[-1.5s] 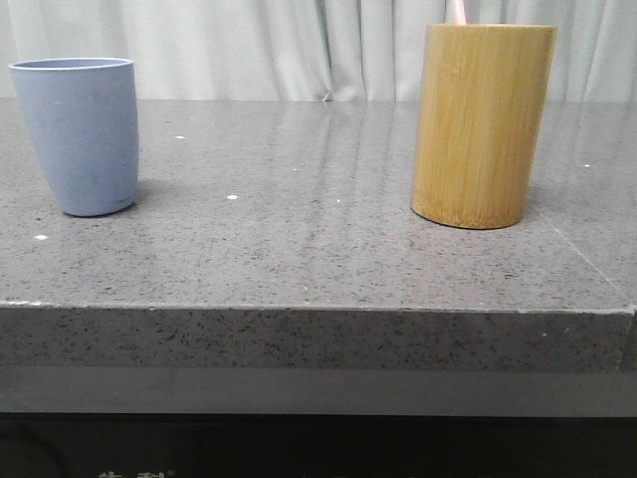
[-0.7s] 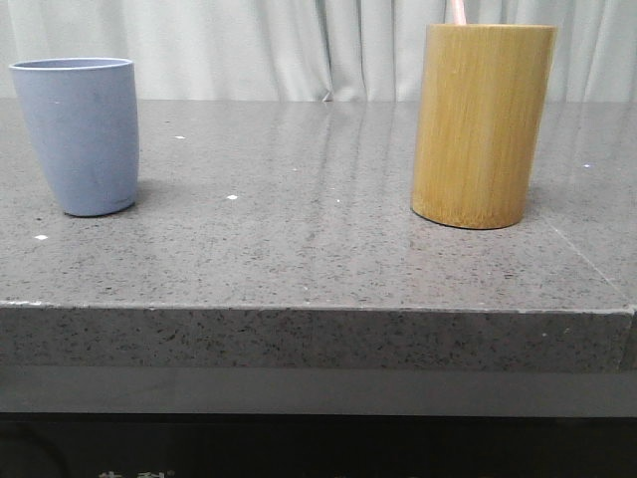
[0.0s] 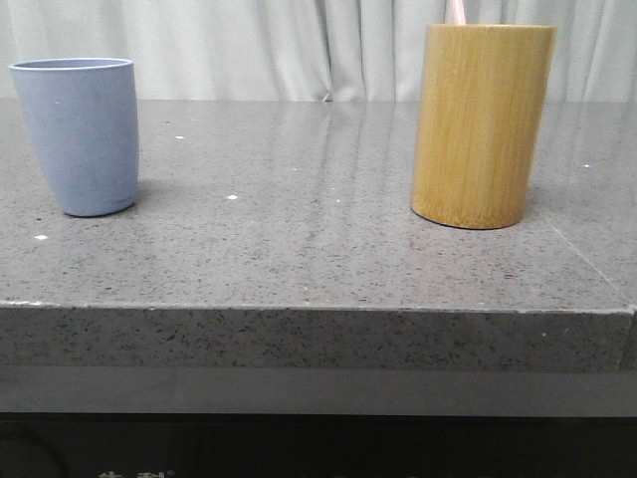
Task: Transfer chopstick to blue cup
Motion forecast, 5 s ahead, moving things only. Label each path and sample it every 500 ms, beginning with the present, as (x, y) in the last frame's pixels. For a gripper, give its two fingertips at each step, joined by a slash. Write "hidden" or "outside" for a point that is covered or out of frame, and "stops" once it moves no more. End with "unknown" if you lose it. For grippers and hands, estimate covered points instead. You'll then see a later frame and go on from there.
blue cup: (82, 135) (82, 135) (82, 135) (82, 135) (82, 135) (82, 135) (82, 135) (82, 135) (82, 135) (93, 131) (218, 55)
black gripper: outside outside outside outside outside outside outside (108, 104)/(178, 104) (111, 140)/(179, 144) (140, 133)/(154, 132) (263, 46)/(276, 46)

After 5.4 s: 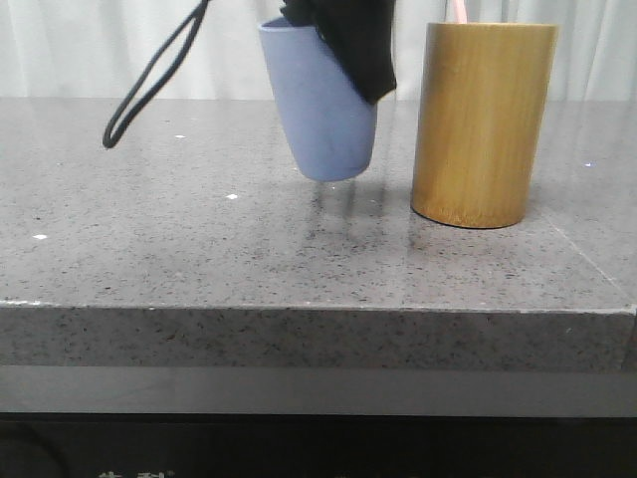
blue cup: (321, 97) (336, 135) stops
black gripper: (368, 98)/(383, 97) (364, 119)/(395, 118) outside outside outside outside outside outside outside outside outside

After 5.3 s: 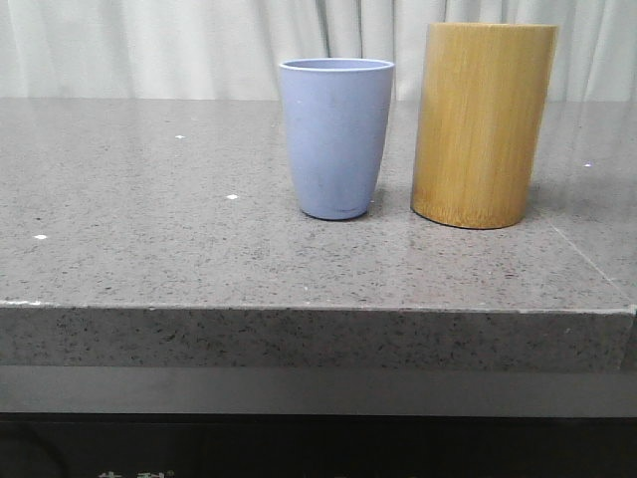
pink chopstick: hidden hidden (316, 39) (308, 52) stops

